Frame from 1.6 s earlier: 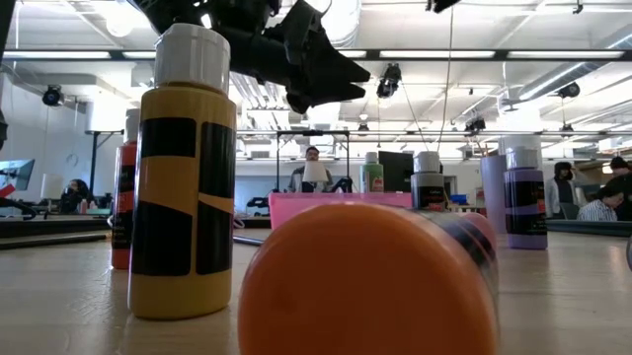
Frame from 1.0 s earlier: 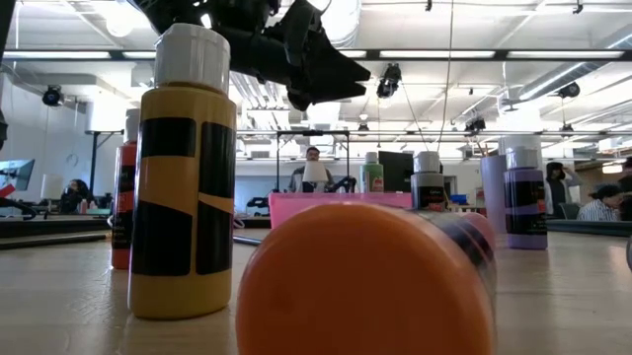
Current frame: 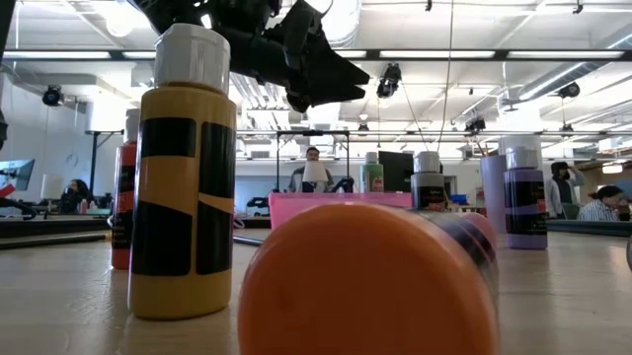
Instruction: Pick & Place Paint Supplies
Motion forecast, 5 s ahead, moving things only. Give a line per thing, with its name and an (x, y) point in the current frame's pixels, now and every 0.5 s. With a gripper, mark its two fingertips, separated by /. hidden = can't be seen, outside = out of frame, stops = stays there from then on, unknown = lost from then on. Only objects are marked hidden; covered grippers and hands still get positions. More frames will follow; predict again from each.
teal paint bottle: hidden hidden hidden hidden hidden hidden hidden hidden (584, 138) (520, 133) (441, 128)
robot's left gripper: (363, 95)/(367, 80) (362, 96)/(366, 82) (362, 96)/(366, 82) (362, 96)/(366, 82) (362, 96)/(366, 82) (362, 96)/(366, 82) (362, 96)/(366, 82) (362, 96)/(366, 82) (363, 96)/(366, 82) (342, 91)/(351, 83) (295, 66)/(302, 57)
robot's right gripper: outside outside outside outside outside outside outside outside (618, 79)/(621, 82) (516, 89)/(519, 92) (440, 84)/(443, 86)

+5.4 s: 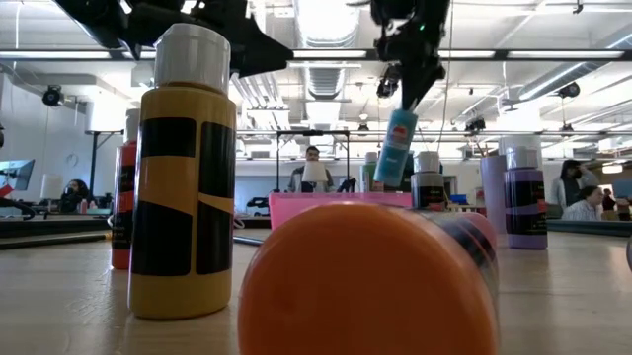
teal paint bottle: (398, 141) (391, 167) (390, 178) (382, 181) stops
robot's left gripper: (288, 65)/(294, 56) (287, 66)/(294, 57) (287, 67)/(294, 58) (287, 67)/(294, 58) (287, 67)/(294, 59) (287, 68)/(293, 60) (286, 73)/(293, 64) (257, 106)/(262, 96) (197, 142)/(205, 134) (151, 163)/(168, 162) (115, 190)/(135, 193)
robot's right gripper: (406, 109)/(409, 111) (396, 140)/(399, 141) (393, 155)/(396, 156) (394, 156)/(398, 156) (400, 144)/(406, 144) (403, 91)/(410, 94) (403, 65)/(406, 68) (430, 72)/(430, 73) (446, 96)/(446, 96) (422, 116)/(424, 117) (424, 140)/(427, 142)

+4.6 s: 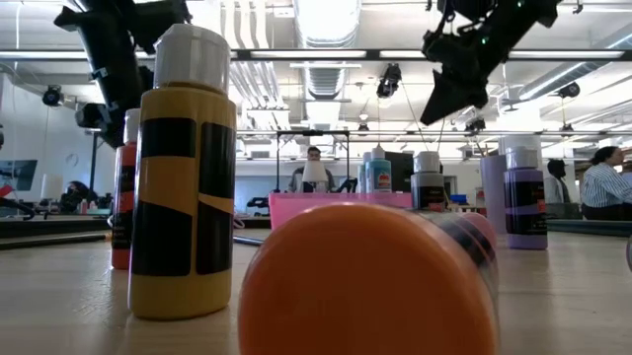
black paintbrush with gold tip: (53, 241) (53, 241) (53, 241) (53, 241) (53, 241) (94, 222) (162, 192) (230, 162) (279, 119) (308, 95) (337, 94)
robot's left gripper: (142, 169)/(160, 170) (111, 194)/(131, 199) (108, 221)/(126, 231) (113, 226)/(127, 235) (109, 244)/(117, 249) (111, 248)/(113, 250) (172, 213)/(172, 213) (268, 142)/(269, 141) (319, 74)/(319, 73) (334, 51)/(334, 50) (363, 49)/(364, 48)
robot's right gripper: (422, 124)/(424, 126) (424, 139)/(427, 142) (418, 134)/(422, 137) (419, 135)/(420, 136) (419, 135)/(421, 136) (418, 134)/(422, 137) (411, 134)/(415, 138) (375, 58)/(374, 67) (366, 40)/(365, 46) (366, 30)/(363, 41) (367, 27)/(363, 42)

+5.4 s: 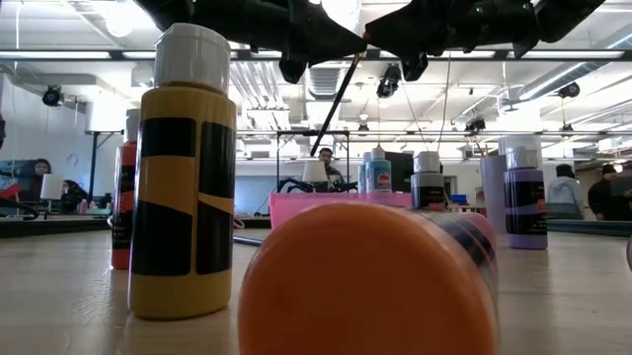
black paintbrush with gold tip: (341, 94) (341, 94) (341, 94) (342, 99) (371, 114) (428, 108) (479, 99) (501, 126) (505, 157) (505, 172) (504, 180)
robot's left gripper: (365, 49)/(365, 48) (365, 47)/(366, 46) (365, 49)/(365, 48) (359, 52)/(365, 39) (310, 60)/(321, 54) (279, 78)/(290, 75) (275, 86)/(286, 85) stops
robot's right gripper: (365, 29)/(363, 36) (364, 32)/(364, 33) (364, 33)/(364, 33) (365, 36)/(365, 36) (369, 62)/(369, 62) (425, 65)/(425, 65) (475, 45)/(475, 45) (493, 80)/(493, 80) (495, 114)/(495, 114) (495, 135)/(495, 135) (493, 137)/(493, 137)

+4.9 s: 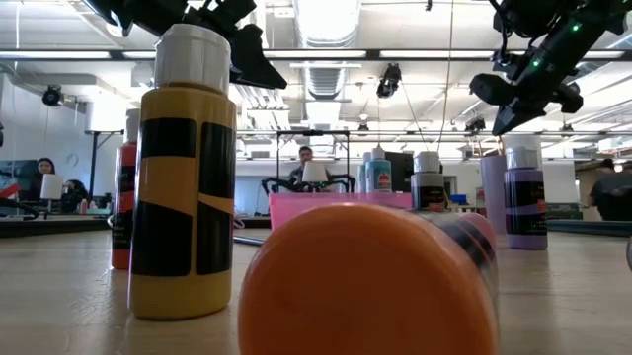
black paintbrush with gold tip: (505, 179) (503, 182) (496, 184) stops
robot's left gripper: (276, 85)/(286, 85) (276, 86)/(286, 85) (276, 86)/(286, 85) (276, 86)/(286, 85) (241, 130)/(255, 125) (194, 169)/(216, 160) (179, 207)/(205, 195) (189, 233)/(217, 222) (202, 239)/(229, 228) (206, 237)/(222, 231) (213, 234)/(214, 233)
robot's right gripper: (495, 137)/(495, 137) (491, 137)/(499, 137) (476, 98)/(493, 100) (416, 21)/(420, 38) (394, 49)/(394, 59) (391, 43)/(389, 48) stops

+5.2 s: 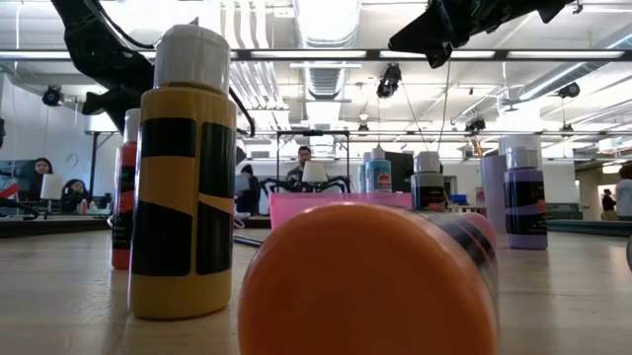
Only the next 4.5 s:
robot's left gripper: (214, 233)/(214, 233) (230, 191)/(230, 191) (232, 178)/(232, 178) (232, 179)/(232, 179) (179, 209)/(188, 207) (185, 218)/(214, 208) (197, 238)/(224, 232) (192, 244)/(216, 241) (182, 250)/(206, 248) (182, 249)/(204, 248)
robot's right gripper: (390, 43)/(389, 47) (391, 42)/(389, 48) (390, 44)/(389, 48) (346, 81)/(345, 85) (340, 88)/(339, 96) stops

